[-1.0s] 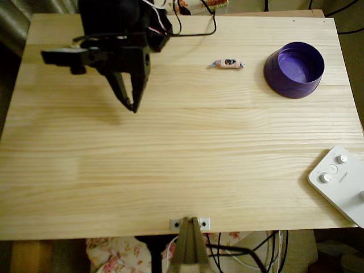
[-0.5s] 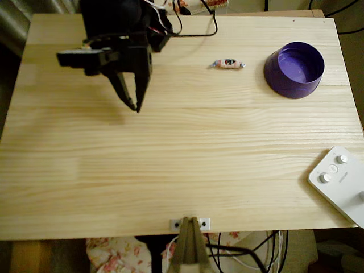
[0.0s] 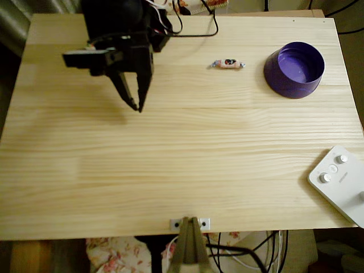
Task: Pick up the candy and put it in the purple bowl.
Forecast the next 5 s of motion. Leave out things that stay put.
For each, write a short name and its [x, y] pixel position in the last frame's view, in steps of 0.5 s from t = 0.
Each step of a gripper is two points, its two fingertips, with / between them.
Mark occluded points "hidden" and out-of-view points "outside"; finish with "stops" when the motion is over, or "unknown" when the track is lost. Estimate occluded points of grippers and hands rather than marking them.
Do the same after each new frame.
gripper: [140, 112]/[139, 112] [148, 111]/[148, 111] [161, 101]/[160, 101] [201, 85]/[201, 86] [240, 61]/[240, 61] [249, 43]/[249, 43] [248, 46]/[248, 48] [238, 45]/[237, 54] [235, 52]/[233, 62] [232, 57]/[229, 66] [228, 62]/[227, 67]

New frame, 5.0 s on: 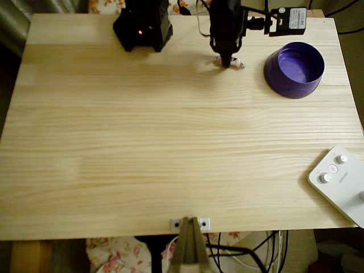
pink wrapped candy: [229, 62] [237, 57] [266, 49] [296, 41] [309, 40] [311, 44] [299, 62] [294, 68] stops
gripper: [229, 62]/[228, 67] [236, 57]/[234, 63] [264, 39]/[263, 45] [297, 39]/[296, 45] [313, 44]/[312, 50] [312, 45]/[312, 51] [303, 52]/[301, 68] [306, 49]/[306, 49] [267, 71]/[267, 72] [219, 97]/[218, 98] [174, 102]/[173, 103]

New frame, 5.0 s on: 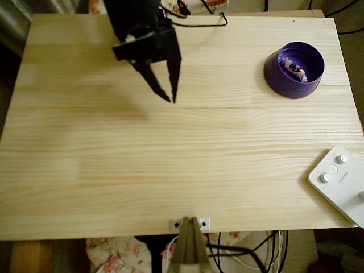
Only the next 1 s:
gripper: [174, 102]/[173, 103] [155, 107]/[154, 107] [153, 107]/[152, 107]

